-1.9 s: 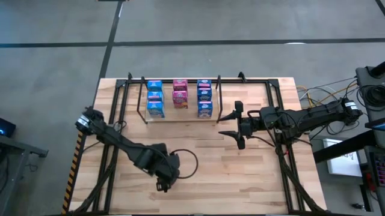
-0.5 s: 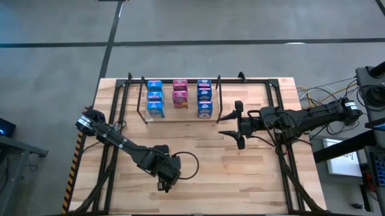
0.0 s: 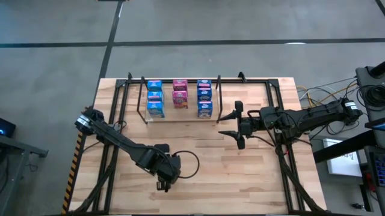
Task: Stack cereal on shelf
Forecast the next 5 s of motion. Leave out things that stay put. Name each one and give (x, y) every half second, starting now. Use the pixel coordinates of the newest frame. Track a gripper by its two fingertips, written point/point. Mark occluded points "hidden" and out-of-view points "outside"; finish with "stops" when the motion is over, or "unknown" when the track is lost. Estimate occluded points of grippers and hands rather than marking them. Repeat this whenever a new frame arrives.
robot's left gripper: (170, 166)/(170, 173) (175, 148)/(173, 155) (180, 123)/(178, 130) (180, 105)/(180, 112) stops

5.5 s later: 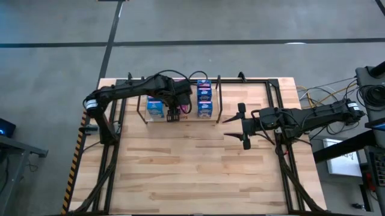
robot's left gripper: (178, 104)/(178, 112) (176, 103)/(176, 112) (168, 110)/(168, 119) (159, 110)/(160, 119) (154, 112)/(154, 119) (148, 110)/(149, 117) (146, 110)/(147, 117) (145, 111)/(147, 118) (146, 113)/(147, 119) (148, 114)/(149, 120) (151, 116)/(152, 122)
robot's right gripper: (224, 134)/(222, 123) (224, 134)/(222, 124) (222, 130)/(221, 120) (221, 119)/(222, 109) (222, 117)/(222, 107) (226, 116)/(226, 107) (233, 118)/(233, 109) (237, 119)/(238, 110) (243, 118)/(244, 109) (244, 120)/(245, 111) (243, 124)/(243, 115)

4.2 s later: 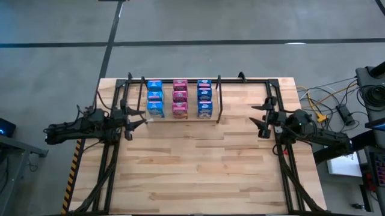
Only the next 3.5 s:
robot's right gripper: (246, 118)/(247, 109) (243, 122)/(244, 113) (242, 126)/(242, 117) stops

